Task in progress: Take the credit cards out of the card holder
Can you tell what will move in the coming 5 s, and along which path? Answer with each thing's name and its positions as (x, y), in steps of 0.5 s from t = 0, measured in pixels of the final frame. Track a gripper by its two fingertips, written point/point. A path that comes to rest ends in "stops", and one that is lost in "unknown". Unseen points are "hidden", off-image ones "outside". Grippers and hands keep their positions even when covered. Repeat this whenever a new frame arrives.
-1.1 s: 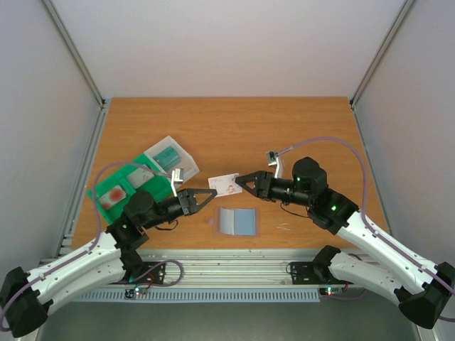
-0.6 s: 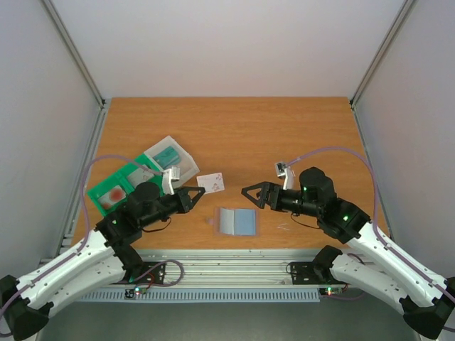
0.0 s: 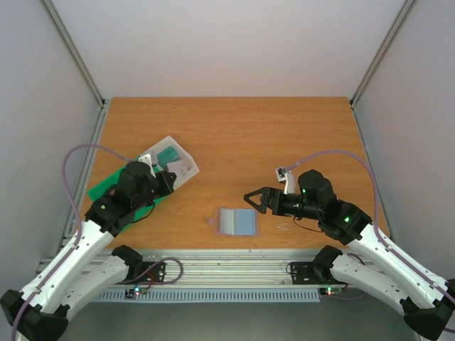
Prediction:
white card with pink pattern: (179, 168) (165, 171) (150, 173) (142, 175) stops
robot's left gripper: (174, 175)/(174, 175) (150, 174)/(150, 174) (141, 174)/(141, 174) (140, 172)/(140, 172) (139, 173)/(139, 173) (134, 174)/(137, 171) (132, 174)/(136, 170) (138, 169)/(142, 165) (139, 174)/(142, 170) (135, 176)/(144, 167) (140, 172)/(158, 156)
robot's right gripper: (245, 198)/(261, 200) (246, 201)/(263, 202) (246, 201)/(263, 203) (247, 202)/(264, 203) (246, 202)/(264, 202) (246, 202)/(264, 203) (244, 203)/(264, 203) (243, 202)/(263, 202) (243, 202)/(263, 202) (244, 202)/(264, 203) (250, 187)/(274, 187)

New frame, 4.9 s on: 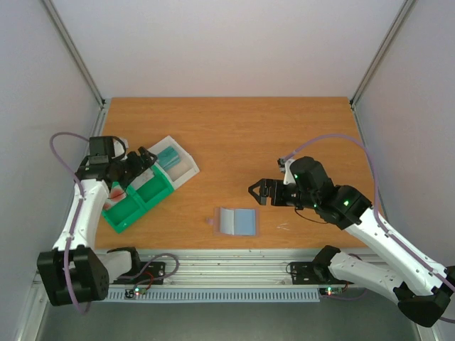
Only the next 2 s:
robot's left gripper: (137, 173)/(156, 157) (166, 178)/(183, 173) (185, 197)/(202, 199) (171, 180)/(191, 186) (164, 180)/(185, 186)
robot's right gripper: (249, 190)/(272, 190) (255, 181)/(281, 183) (261, 184)/(287, 187) (263, 182)/(288, 184) (258, 184)/(283, 186)

